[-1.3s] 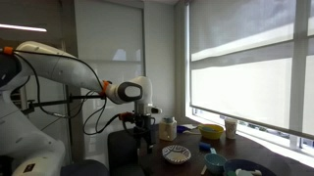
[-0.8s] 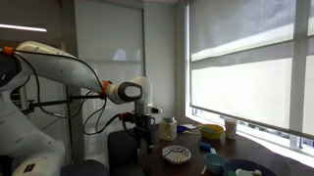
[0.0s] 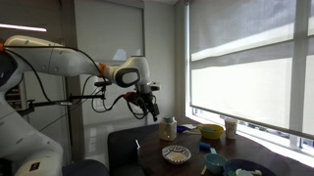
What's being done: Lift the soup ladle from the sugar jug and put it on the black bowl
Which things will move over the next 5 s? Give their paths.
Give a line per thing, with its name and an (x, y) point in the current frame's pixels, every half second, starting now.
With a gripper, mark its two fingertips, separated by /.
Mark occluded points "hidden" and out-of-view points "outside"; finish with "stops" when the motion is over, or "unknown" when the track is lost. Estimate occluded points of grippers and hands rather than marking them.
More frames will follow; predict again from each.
teal soup ladle: (168, 120) (168, 120) (168, 120) (168, 120) (168, 120) (168, 120) (167, 119) (166, 118) (165, 116) (166, 110) (175, 99)
gripper: (156, 122)/(147, 117) (163, 113)/(152, 110) (169, 114)/(158, 114) (169, 116)/(155, 117) (171, 117)/(158, 117) (174, 117)/(162, 118) (169, 122)/(162, 122) (165, 121)/(164, 121) (166, 119)/(165, 119) (165, 112)/(164, 112) (173, 100)/(172, 100)

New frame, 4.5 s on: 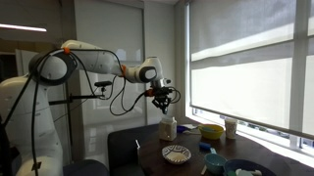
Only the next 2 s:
teal soup ladle: (165, 110) (174, 99) (197, 101) (216, 126) (234, 148)
gripper: (165, 112)/(164, 113) (172, 100)/(171, 101) (192, 104)/(191, 104) (213, 124)/(212, 125) (223, 152)/(222, 152)

